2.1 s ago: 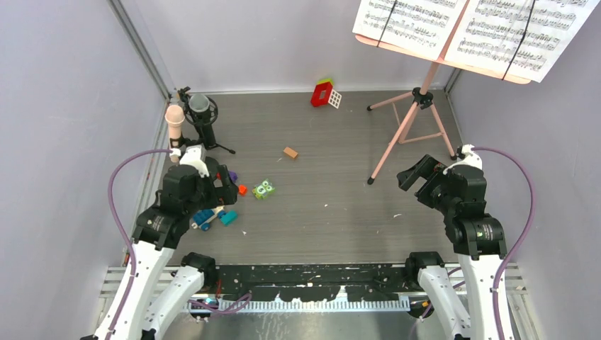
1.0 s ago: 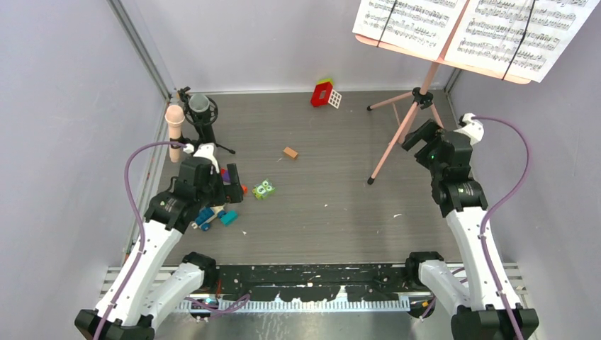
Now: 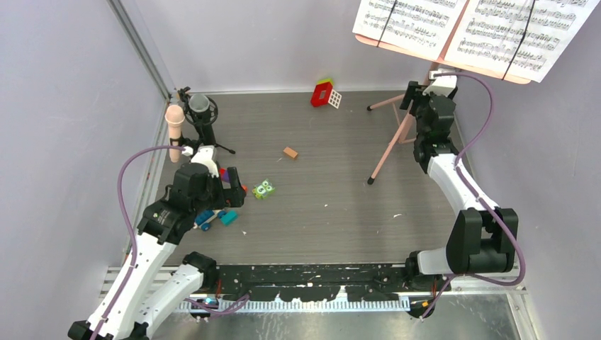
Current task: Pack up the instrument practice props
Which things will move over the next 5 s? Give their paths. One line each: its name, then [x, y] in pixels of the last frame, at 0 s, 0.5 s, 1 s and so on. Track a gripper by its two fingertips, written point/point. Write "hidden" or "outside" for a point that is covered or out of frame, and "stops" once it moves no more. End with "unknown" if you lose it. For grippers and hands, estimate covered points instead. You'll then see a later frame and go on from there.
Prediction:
pink music stand: [438, 68] [438, 68] [438, 68] [438, 68] [438, 68] [438, 68] [430, 69] [411, 74] [394, 83] [366, 95] [346, 103]
sheet of music: [410, 21] [410, 21] [410, 21] [410, 21] [410, 21] [410, 21] [400, 23] [378, 28] [359, 37] [323, 51] [298, 62]
sheet of music: [519, 30] [519, 30] [519, 30] [519, 30] [519, 30] [519, 30] [509, 30] [489, 35] [471, 42] [436, 48] [413, 52]
robot's right gripper: [411, 90]/[435, 93] [421, 81]/[438, 84] [422, 82]/[430, 83] [422, 82]/[433, 84] [422, 83]/[429, 83] [421, 83]/[427, 83] [412, 85]/[419, 85] [389, 93]/[396, 93] [372, 108]/[378, 106] [346, 126]/[351, 124] [322, 141]/[327, 137]

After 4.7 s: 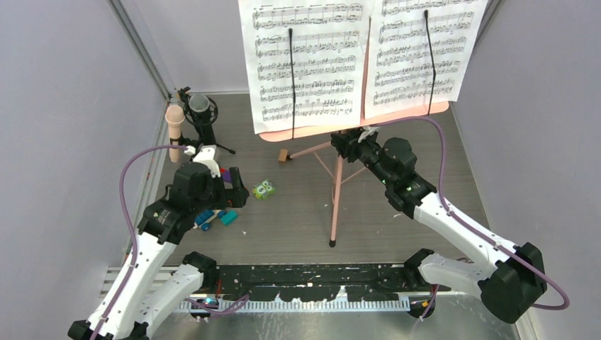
pink music stand: [353, 101] [339, 106] [322, 109] [321, 106] stops
sheet of music: [307, 58] [289, 65] [272, 72] stops
sheet of music: [423, 51] [405, 53] [388, 55] stops
robot's left gripper: [219, 193]/[248, 192] [220, 193]/[248, 192] [220, 193]/[248, 192] [220, 193]/[248, 192] [220, 192]/[248, 192] [219, 192]/[247, 191] [217, 189]/[245, 190] [196, 168]/[225, 176] [176, 166]/[202, 191] [200, 150]/[222, 176] [203, 136]/[224, 160]
robot's right gripper: [332, 136]/[338, 132] [320, 141]/[325, 138] [308, 151]/[313, 146] [310, 151]/[315, 146] [309, 158]/[321, 149] [321, 169]/[336, 158] [344, 180]/[360, 170] [380, 173]/[396, 170] [384, 164]/[395, 160] [356, 163]/[364, 157] [345, 133]/[351, 128]

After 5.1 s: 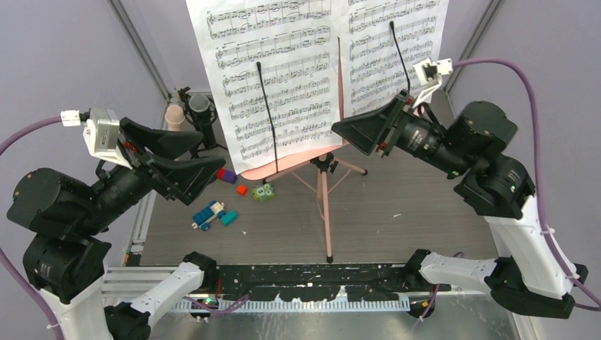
robot's left gripper: [206, 132]/[226, 153] [210, 124]/[227, 141] [187, 121]/[199, 136] [204, 112]/[215, 120] [204, 126]/[219, 137] [227, 133]/[238, 146] [236, 130]/[246, 142] [236, 130]/[245, 141] [237, 132]/[245, 143] [240, 127]/[248, 136] [250, 122]/[258, 131]
robot's right gripper: [334, 125]/[342, 121] [333, 117]/[342, 113] [346, 111]/[358, 109] [351, 112]/[363, 109] [350, 115]/[363, 112] [345, 119]/[358, 117] stops

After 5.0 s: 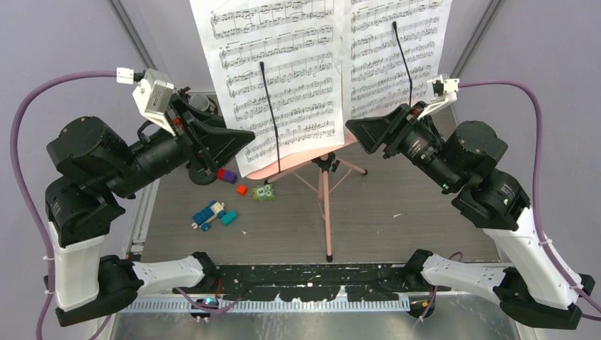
sheet of music: [277, 75] [276, 75] [271, 74] [269, 74] [269, 74] [268, 75] [236, 83] [157, 101] [144, 125] [162, 157] [184, 156]
robot's left gripper: [250, 122]/[258, 131] [258, 126]/[260, 127] [254, 127]/[255, 127] [254, 125]/[254, 126] [255, 126]/[255, 126] [255, 126]/[255, 126] [238, 130]/[239, 131] [164, 154]/[164, 155] [150, 178]/[151, 178] [183, 187]/[183, 188] [221, 176]/[222, 177]
robot's right gripper: [349, 122]/[362, 119] [354, 123]/[369, 117] [320, 116]/[330, 104] [286, 122]/[293, 111] [265, 126]/[269, 119] [262, 122]/[262, 122] [266, 123]/[266, 122] [267, 121]/[267, 121] [268, 119]/[270, 116] [282, 126]/[291, 114] [329, 150]/[339, 133]

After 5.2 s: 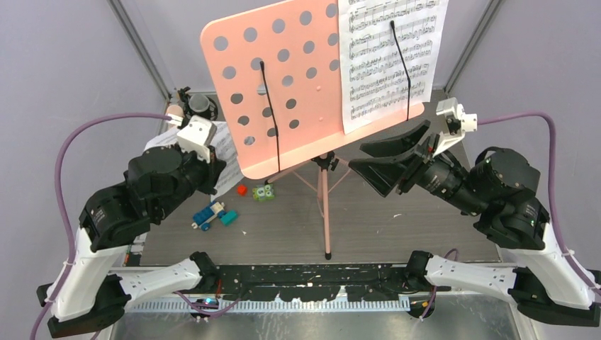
sheet of music: [194, 155] [189, 123] [186, 93] hidden hidden hidden hidden hidden [296, 122] stops
robot's left gripper: [227, 161]/[227, 161] [227, 125]/[228, 126] [221, 103]/[222, 103] [241, 68]/[241, 68] [264, 78]/[265, 78] [279, 104]/[279, 103] [288, 110]/[288, 110] [293, 132]/[293, 132] [284, 147]/[296, 143] [275, 131]/[292, 125] [260, 97]/[281, 92]
robot's right gripper: [347, 160]/[357, 144] [355, 170]/[369, 156] [359, 171]/[373, 158] [365, 172]/[381, 161] [369, 173]/[387, 163] [369, 173]/[389, 164] [373, 172]/[393, 164] [374, 172]/[395, 164] [373, 172]/[394, 165] [379, 172]/[400, 166] [385, 173]/[405, 167]

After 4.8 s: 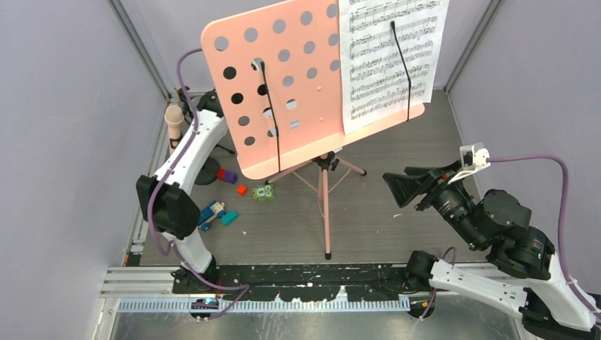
robot's left gripper: [267, 105]/[286, 99] [217, 89]/[243, 83] [150, 115]/[182, 115] [162, 111]/[181, 137] [219, 55]/[231, 72] [159, 73]/[175, 103] [160, 98]/[177, 125] [158, 70]/[171, 91] outside [174, 22]/[177, 29] [206, 72]/[207, 89]
robot's right gripper: [383, 173]/[403, 167] [389, 172]/[409, 166] [394, 164]/[415, 157] [395, 165]/[416, 158] [399, 166]/[420, 160] [393, 168]/[414, 160] [396, 158]/[418, 149] [401, 141]/[424, 129] [390, 147]/[412, 134] [392, 151]/[412, 138] [382, 151]/[404, 141]

